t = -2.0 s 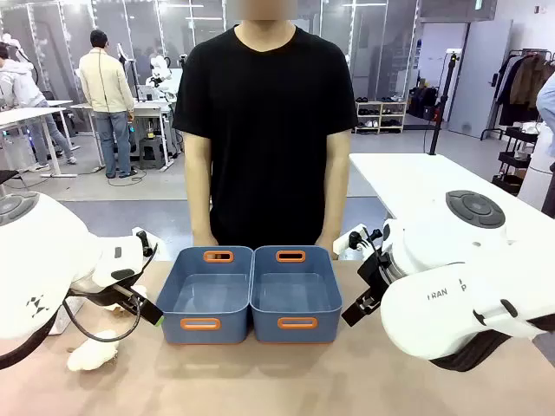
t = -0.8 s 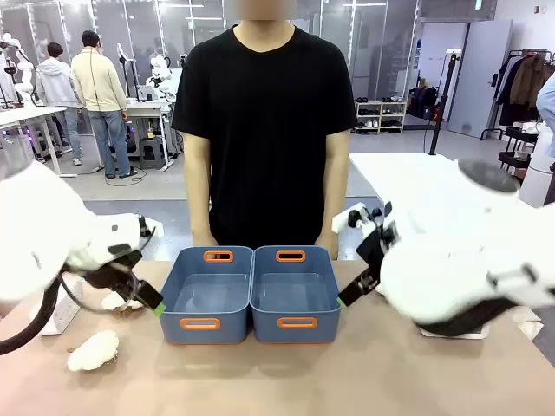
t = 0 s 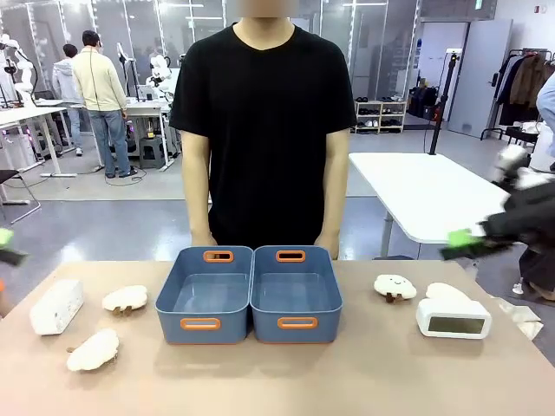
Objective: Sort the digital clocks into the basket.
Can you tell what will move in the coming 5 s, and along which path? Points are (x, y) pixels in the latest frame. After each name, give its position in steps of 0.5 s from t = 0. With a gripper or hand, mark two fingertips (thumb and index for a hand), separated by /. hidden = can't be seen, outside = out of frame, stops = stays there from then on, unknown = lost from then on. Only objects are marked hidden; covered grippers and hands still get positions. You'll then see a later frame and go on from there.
white cloud plush toy: (447, 296) (447, 296) (447, 296) (447, 296) (432, 287) (370, 244) (261, 232) (211, 289) (213, 296) stops
hand on the left: (213, 257)/(206, 266) (214, 256)/(206, 265) (216, 253)/(208, 263) (231, 250)/(223, 259) (237, 244)/(231, 253) (234, 249)/(226, 258) (222, 251)/(216, 261) (202, 249)/(195, 259) (194, 255)/(188, 264) (199, 263)/(192, 272) (213, 258)/(207, 267)
hand on the right: (319, 255)/(328, 264) (321, 253)/(330, 263) (383, 246)/(393, 247) (425, 272)/(440, 274) (411, 288)/(430, 291) (355, 242)/(364, 252) (247, 225)/(249, 241) (189, 268)/(189, 282) (218, 240)/(216, 261) (295, 231)/(296, 245) (335, 242)/(334, 252)
robot's left gripper: (2, 245)/(19, 263) outside outside outside outside outside outside outside outside (39, 285)/(2, 282) (59, 293)/(18, 294)
robot's right gripper: (444, 259)/(452, 242) outside outside outside stops

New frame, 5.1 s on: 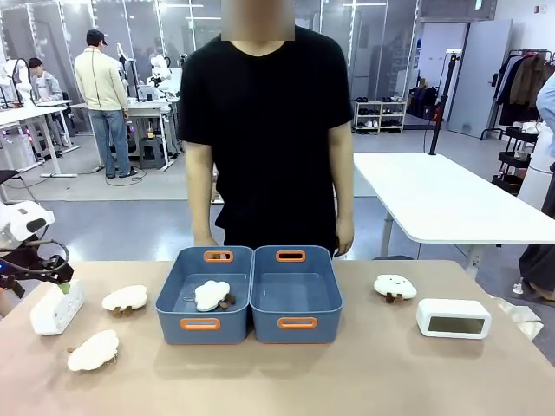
white digital clock: (57, 307) (57, 307) (57, 306) (57, 306) (57, 306) (57, 306) (57, 306) (57, 305) (48, 290) (83, 259) (169, 241)
white cloud plush toy: (125, 299) (125, 299) (125, 299) (146, 271) (166, 244) (217, 293) stops
hand on the left: (217, 255)/(211, 264) (206, 250)/(190, 255) (160, 281)/(114, 283) (171, 262)/(138, 273) (183, 243)/(162, 263) (199, 302)/(215, 312) (196, 296)/(214, 310) (232, 260)/(233, 271) (227, 254)/(219, 264) (216, 256)/(209, 265) (228, 252)/(221, 262)
hand on the right: (337, 247)/(336, 256) (338, 257)/(345, 263) (344, 252)/(347, 259) (333, 251)/(339, 260) (323, 250)/(330, 260) (335, 253)/(335, 260) (353, 247)/(353, 255) (347, 251)/(348, 258) (330, 249)/(334, 257) (322, 246)/(327, 254) (328, 250)/(333, 258)
robot's left gripper: (64, 292)/(22, 295) (70, 310)/(34, 314) (66, 323)/(46, 325) (67, 322)/(44, 324) (67, 322)/(44, 325) (67, 322)/(44, 325) (67, 322)/(44, 325) (67, 322)/(44, 325) (58, 310)/(34, 312) (67, 284)/(45, 283) (190, 252)/(171, 244)

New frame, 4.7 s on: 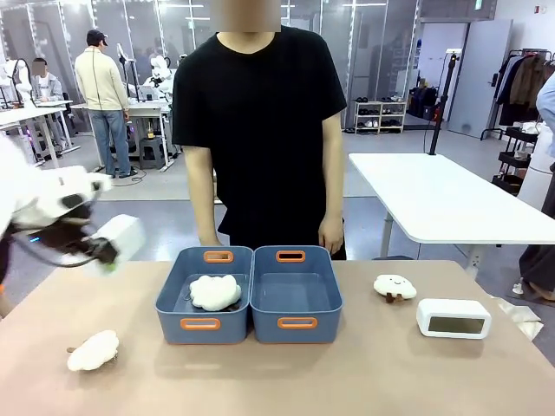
white digital clock: (110, 245) (209, 238) (272, 255) (287, 275) (285, 294) stops
white cloud plush toy: (395, 288) (395, 288) (395, 288) (395, 288) (395, 288) (395, 288) (395, 288) (394, 288) (392, 291) (392, 291) (359, 257)
hand on the left: (219, 254)/(212, 263) (233, 251)/(226, 261) (245, 247)/(238, 257) (252, 246)/(244, 257) (248, 244)/(240, 254) (238, 245)/(230, 255) (227, 246)/(220, 256) (224, 245)/(216, 255) (230, 244)/(223, 253) (238, 243)/(231, 252) (228, 243)/(222, 253)
hand on the right: (322, 245)/(327, 254) (332, 253)/(337, 261) (336, 257)/(342, 264) (354, 256)/(358, 263) (336, 256)/(341, 263) (352, 253)/(360, 262) (368, 250)/(380, 260) (370, 273)/(393, 289) (370, 289)/(394, 307) (372, 289)/(396, 306) (343, 251)/(359, 268)
robot's left gripper: (108, 270)/(87, 266) (232, 250)/(212, 242) (280, 273)/(260, 266) (298, 290)/(278, 286) (306, 291)/(276, 286) (309, 286)/(271, 280) (271, 255)/(233, 258) (193, 233)/(161, 250) (96, 212)/(79, 241) (32, 237)/(30, 270) (0, 235)/(2, 270)

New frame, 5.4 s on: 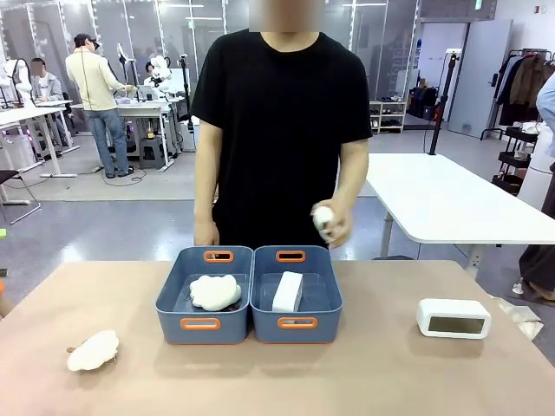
white digital clock: (454, 318) (454, 318) (454, 318) (454, 318) (454, 318) (454, 318) (454, 318) (454, 318) (454, 319) (454, 310) (411, 265)
white cloud plush toy: (327, 224) (216, 261) (198, 297) stops
white cloud plush toy: (93, 351) (93, 351) (93, 351) (93, 351) (93, 351) (93, 351) (93, 351) (93, 351) (93, 351) (93, 351) (109, 336)
hand on the left: (217, 244)/(211, 253) (199, 242)/(191, 249) (192, 241)/(185, 248) (203, 243)/(196, 252) (234, 248)/(227, 259) (234, 254)/(226, 264) (209, 257)/(200, 269) (183, 264)/(167, 278) (138, 297)/(98, 313) (127, 325)/(84, 346) (136, 325)/(113, 346)
hand on the right: (313, 213)/(322, 231) (208, 248)/(202, 271) (194, 273)/(192, 301) (244, 249)/(240, 265) (333, 234)/(329, 242) (347, 241)/(347, 250) (341, 243)/(341, 251) (338, 247)/(339, 254) (338, 245)/(338, 253) (334, 241)/(335, 249) (331, 243)/(334, 251)
robot's right gripper: outside outside outside (547, 278)/(550, 278) (478, 270)/(491, 301) (475, 272)/(490, 306) (453, 285)/(467, 316) (441, 294)/(452, 324) (444, 326)/(445, 329) (444, 319)/(446, 324) (408, 253)/(414, 267)

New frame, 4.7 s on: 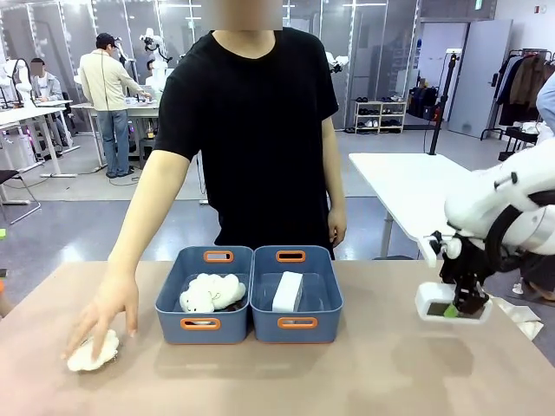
white digital clock: (454, 303) (383, 239) (337, 255) (304, 270) (313, 294) (317, 295) stops
white cloud plush toy: (197, 301) (197, 301) (197, 301) (197, 301) (197, 301) (190, 307) stops
white cloud plush toy: (93, 351) (120, 326) (135, 299) (150, 260) (209, 264) (215, 298) (217, 304) stops
hand on the left: (133, 335)/(94, 360) (139, 318)/(126, 336) (150, 291)/(139, 305) (160, 255)/(146, 262) (218, 250)/(203, 260) (232, 287)/(222, 303) (230, 277)/(221, 294) (236, 235)/(235, 245) (233, 235)/(231, 245) (227, 248)/(221, 258) (226, 251)/(218, 262)
hand on the right: (331, 239)/(333, 247) (331, 245)/(334, 254) (333, 250)/(336, 258) (334, 253)/(337, 261) (335, 252)/(337, 260) (338, 249)/(338, 256) (338, 249)/(338, 256) (336, 250)/(337, 258) (332, 250)/(335, 259) stops
robot's right gripper: (439, 300)/(446, 315) (367, 238)/(371, 252) (306, 253)/(308, 267) (297, 267)/(298, 283) (300, 261)/(302, 284) (304, 257)/(306, 280) (303, 258)/(305, 282) (303, 258)/(305, 282) (330, 236)/(329, 253) (430, 253)/(434, 243) (533, 290)/(536, 265)

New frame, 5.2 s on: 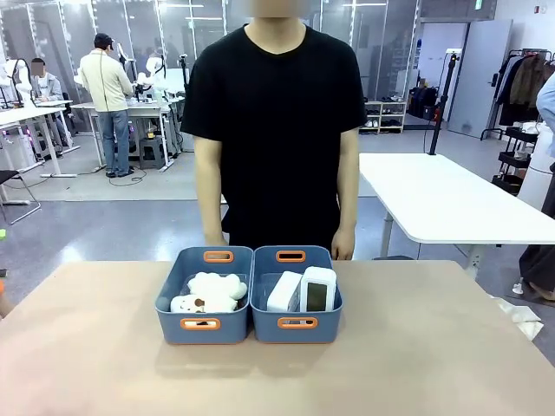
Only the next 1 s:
hand on the left: (226, 250)/(219, 261) (247, 249)/(239, 259) (242, 245)/(235, 255)
hand on the right: (334, 256)/(338, 263) (342, 257)/(347, 265) (345, 255)/(350, 263)

